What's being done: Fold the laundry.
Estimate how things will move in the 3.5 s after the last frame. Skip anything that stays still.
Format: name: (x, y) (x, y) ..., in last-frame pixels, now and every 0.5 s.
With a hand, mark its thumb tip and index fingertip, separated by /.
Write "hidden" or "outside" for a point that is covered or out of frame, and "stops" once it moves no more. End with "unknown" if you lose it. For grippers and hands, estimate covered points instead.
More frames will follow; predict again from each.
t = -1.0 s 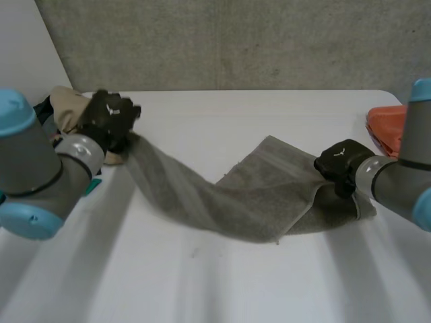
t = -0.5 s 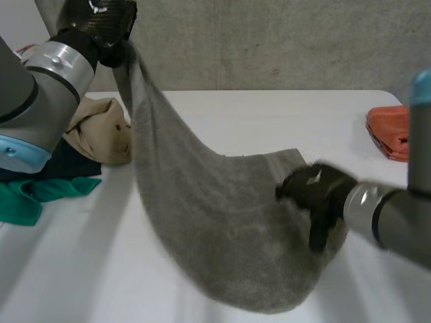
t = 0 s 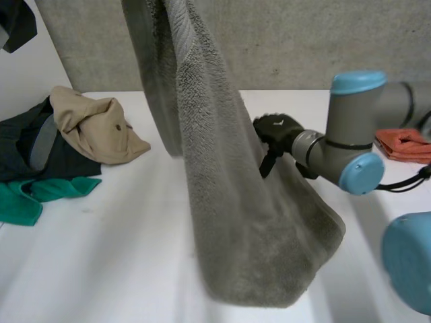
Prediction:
gray towel: (232, 172) (209, 48) (227, 136) (237, 158) (239, 172) (239, 199) (236, 67) (246, 144)
left robot hand: outside outside (122, 180)/(145, 143) (126, 181)/(140, 143) (117, 186)/(131, 165) (104, 205)/(129, 181) outside (125, 211)/(143, 186)
right robot hand: (263, 175)/(259, 134) outside (334, 200)/(317, 165) (339, 211)/(326, 173) (346, 221)/(328, 193) (374, 234)/(339, 211) (379, 76)/(360, 52) (375, 170)/(351, 148)

